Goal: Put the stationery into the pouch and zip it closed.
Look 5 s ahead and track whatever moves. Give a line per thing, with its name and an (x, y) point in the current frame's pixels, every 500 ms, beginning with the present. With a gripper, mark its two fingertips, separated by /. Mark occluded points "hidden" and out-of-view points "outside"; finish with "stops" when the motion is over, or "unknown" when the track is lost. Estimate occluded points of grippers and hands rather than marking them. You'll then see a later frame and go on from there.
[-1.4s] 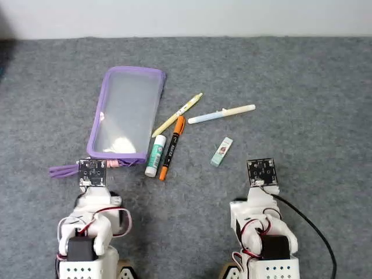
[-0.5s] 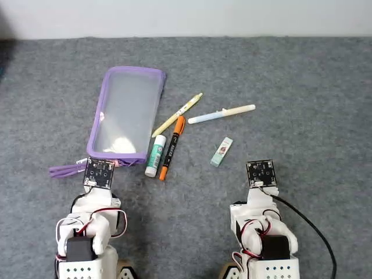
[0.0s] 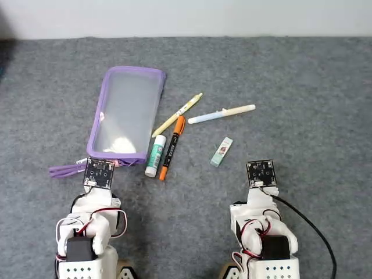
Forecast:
orange and black marker: (172, 148) (172, 148) (172, 148) (172, 148) (172, 148) (172, 148) (172, 148) (174, 148) (174, 148) (174, 148) (180, 151)
green and white glue stick: (155, 156) (155, 156) (155, 156) (155, 156) (155, 156) (155, 156) (155, 156) (171, 132) (171, 132) (171, 132) hidden
right gripper: (248, 203)/(245, 203) (246, 196)/(241, 197) (243, 189)/(237, 190) (214, 173)/(209, 175) (171, 155)/(167, 159) (155, 151)/(151, 155) (151, 155)/(147, 159) (181, 127)/(177, 130) (159, 147)/(155, 150) (145, 153)/(142, 156) (161, 144)/(157, 147)

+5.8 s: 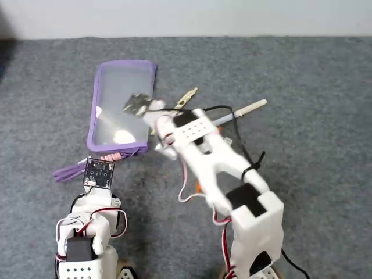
clear pouch with purple trim: (122, 106) (120, 105) (118, 96) (133, 86) (133, 94) (133, 98) (133, 98) (133, 98) (135, 99) stops
yellow pen: (174, 110) (174, 110) (175, 108) (182, 99) (182, 96) stops
right gripper: (169, 141)/(166, 144) (143, 146)/(141, 150) (145, 135)/(143, 140) (167, 121)/(165, 126) (165, 121)/(162, 126) (152, 129)/(148, 133) (131, 142)/(127, 146) (145, 162)/(141, 166) (183, 159)/(178, 165) (205, 151)/(198, 159) (172, 131)/(163, 141)

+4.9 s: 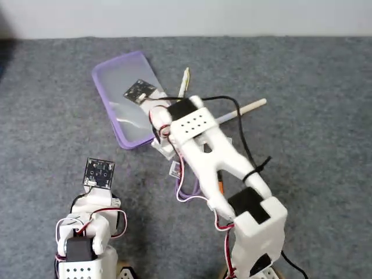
clear pouch with purple trim: (137, 99) (137, 99) (137, 99) (139, 102) (141, 105) (142, 106) (142, 106) (142, 106) (149, 113) (150, 118) (152, 117)
left gripper: (103, 196)/(107, 196) (103, 196)/(107, 196) (103, 196)/(107, 196) (103, 196)/(107, 196) (103, 196)/(107, 196) (103, 196)/(107, 196) (103, 196)/(107, 196) (103, 196)/(107, 196) (103, 196)/(107, 196) (102, 190)/(105, 190) (91, 168)/(95, 168)
right gripper: (173, 130)/(163, 141) (170, 132)/(160, 143) (174, 127)/(164, 139) (184, 139)/(174, 150) (188, 149)/(179, 158) (189, 158)/(182, 166) (189, 162)/(183, 168) (189, 155)/(183, 160) (191, 158)/(185, 163) (187, 152)/(182, 157) (179, 120)/(173, 125)

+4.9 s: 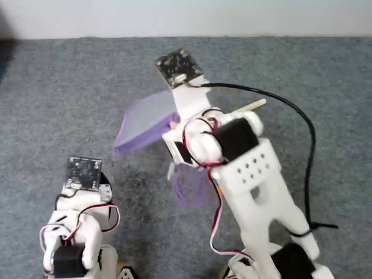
clear pouch with purple trim: (153, 119) (146, 108) (154, 137) (116, 119) (119, 122) (134, 130) (141, 139) (145, 145) (146, 146) stops
left gripper: (95, 171)/(98, 171) (78, 159)/(81, 158) (63, 156)/(66, 156) (71, 152)/(85, 153) (75, 158)/(98, 158) (85, 163)/(108, 165) (107, 168)/(129, 174) (123, 171)/(146, 179) (106, 166)/(134, 171) (84, 162)/(113, 163) (83, 163)/(118, 163)
right gripper: (183, 127)/(177, 132) (163, 92)/(155, 96) (131, 101)/(125, 106) (115, 79)/(108, 84) (136, 99)/(130, 105) (163, 121)/(157, 126) (173, 134)/(167, 139) (175, 146)/(169, 151) (169, 155)/(163, 161) (164, 165)/(157, 170) (160, 167)/(153, 173)

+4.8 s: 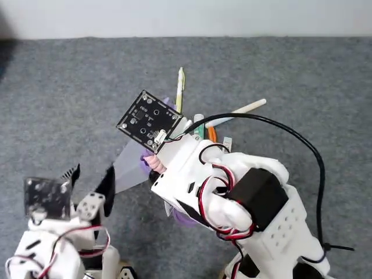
clear pouch with purple trim: (145, 148) (145, 148) (145, 148) (144, 148) (144, 148) (144, 148) (141, 147) (137, 146) (140, 149) (147, 156) (147, 157)
left gripper: (79, 164)/(113, 164) (88, 161)/(126, 162) (97, 157)/(138, 159) (106, 156)/(149, 160) (115, 156)/(155, 164) (117, 153)/(154, 163) (111, 157)/(142, 164) (105, 161)/(129, 164) (102, 163)/(123, 167) (99, 164)/(120, 170) (87, 161)/(111, 163)
right gripper: (160, 167)/(153, 173) (160, 167)/(153, 173) (160, 167)/(153, 173) (161, 166)/(154, 171) (163, 163)/(157, 169) (166, 164)/(159, 169) (167, 166)/(160, 172) (168, 168)/(162, 174) (166, 175)/(160, 180) (163, 184)/(157, 189) (163, 177)/(157, 183)

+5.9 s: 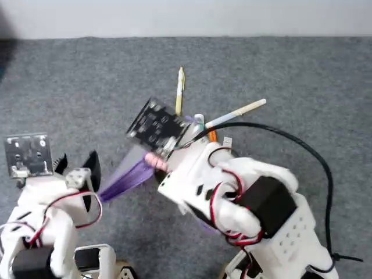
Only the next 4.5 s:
clear pouch with purple trim: (148, 159) (139, 159) (130, 158) (127, 161) (126, 161) (125, 163) (125, 162) (125, 160) (121, 160) (120, 159)
left gripper: (65, 153)/(95, 151) (76, 164)/(105, 165) (86, 175)/(116, 179) (76, 179)/(108, 180) (84, 179)/(115, 182) (94, 177)/(124, 181) (96, 177)/(126, 181) (96, 177)/(122, 182) (96, 177)/(109, 179) (96, 177)/(102, 178)
right gripper: (164, 166)/(157, 172) (151, 164)/(144, 170) (138, 162)/(131, 168) (141, 169)/(135, 175) (141, 171)/(135, 177) (137, 176)/(131, 182) (138, 174)/(131, 180) (138, 172)/(132, 178) (139, 178)/(132, 184) (139, 179)/(133, 185)

